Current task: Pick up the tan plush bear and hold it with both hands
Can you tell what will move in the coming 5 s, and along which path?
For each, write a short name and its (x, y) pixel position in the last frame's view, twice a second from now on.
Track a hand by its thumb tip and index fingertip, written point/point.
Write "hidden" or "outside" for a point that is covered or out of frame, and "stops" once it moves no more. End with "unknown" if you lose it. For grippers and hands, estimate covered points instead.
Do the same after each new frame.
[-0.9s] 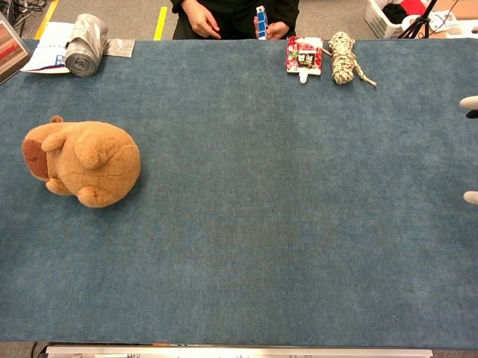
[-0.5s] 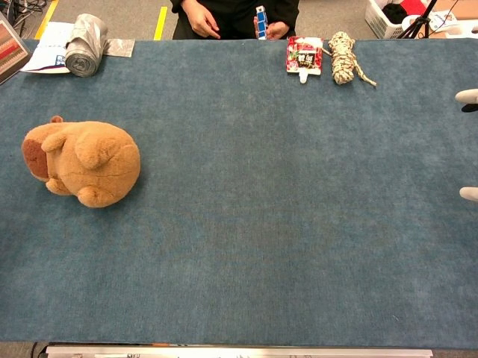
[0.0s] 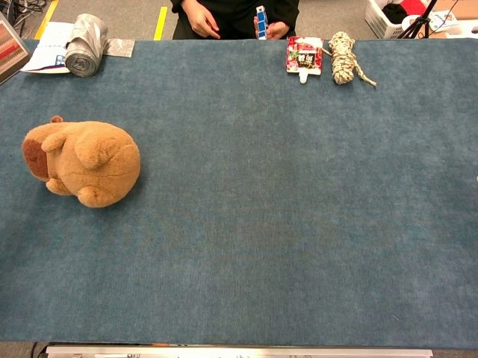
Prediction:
tan plush bear: (84, 162) (84, 162) (84, 162) (84, 162) (88, 160) (90, 159) (85, 161) (78, 168) (78, 171) (75, 171) (76, 158)
left robot hand: outside (39, 186)/(52, 99) (40, 184)/(66, 101) (54, 181)/(84, 105) (66, 185)/(98, 113) (69, 185)/(101, 113) (57, 183)/(87, 110) (49, 188)/(82, 116) (47, 186)/(80, 124) (45, 180)/(68, 128) (46, 169)/(63, 115)
right robot hand: (477, 179)/(477, 84) outside (471, 187)/(471, 89) (461, 190)/(459, 92) (459, 193)/(458, 97) (458, 196)/(457, 101) (458, 198)/(455, 106) (456, 200)/(453, 109) (456, 202)/(453, 111) (456, 200)/(454, 108) (451, 190)/(452, 95)

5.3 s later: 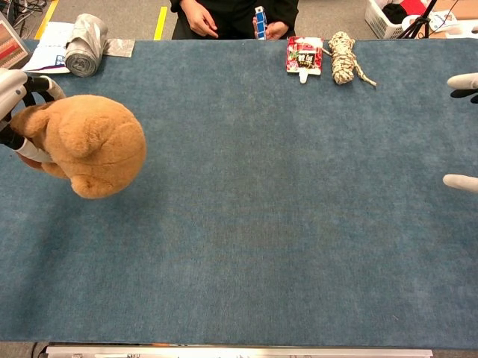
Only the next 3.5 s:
tan plush bear: (84, 144) (123, 136) (156, 131) (180, 131) (192, 137) (202, 145) (213, 143) (222, 139)
left robot hand: (53, 160)/(65, 98) (93, 154)/(103, 90) (126, 152)/(133, 84) (149, 155)/(154, 82) (161, 161)/(167, 87) (170, 169)/(179, 97) (172, 174)/(184, 96) (166, 171)/(182, 85)
right robot hand: (444, 180)/(448, 82) (374, 159)/(373, 42) (308, 162)/(292, 36) (261, 176)/(225, 51) (238, 183)/(188, 60) (242, 188)/(188, 66) (247, 178)/(206, 80) (254, 173)/(223, 88)

